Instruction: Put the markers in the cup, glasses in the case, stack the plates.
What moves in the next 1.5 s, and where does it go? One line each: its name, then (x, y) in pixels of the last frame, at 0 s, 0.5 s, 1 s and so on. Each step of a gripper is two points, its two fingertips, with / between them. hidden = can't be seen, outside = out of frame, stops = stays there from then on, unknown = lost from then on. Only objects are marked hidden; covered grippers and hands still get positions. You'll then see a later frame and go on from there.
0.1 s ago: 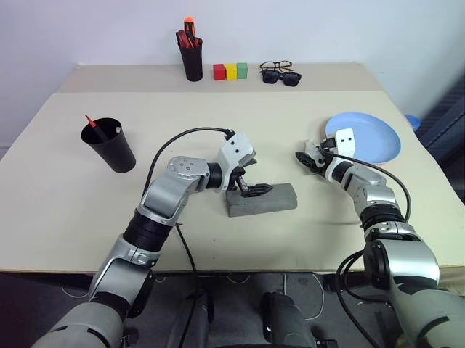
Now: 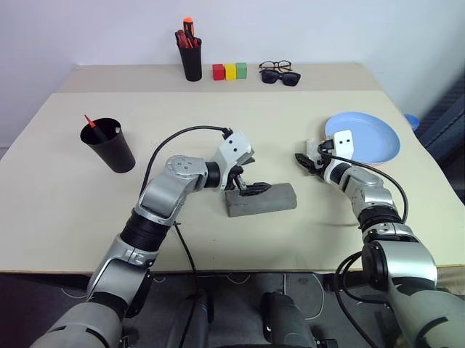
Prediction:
crumpled white tissue: (315, 151) (334, 148) (354, 145) (368, 144)
left gripper: (272, 186)/(268, 183) (272, 180)/(268, 178) (272, 174)/(269, 172) (267, 167)/(264, 165)
right gripper: (295, 154)/(315, 145) (319, 138)/(341, 131) (342, 122)/(367, 117) (357, 109)/(384, 106)

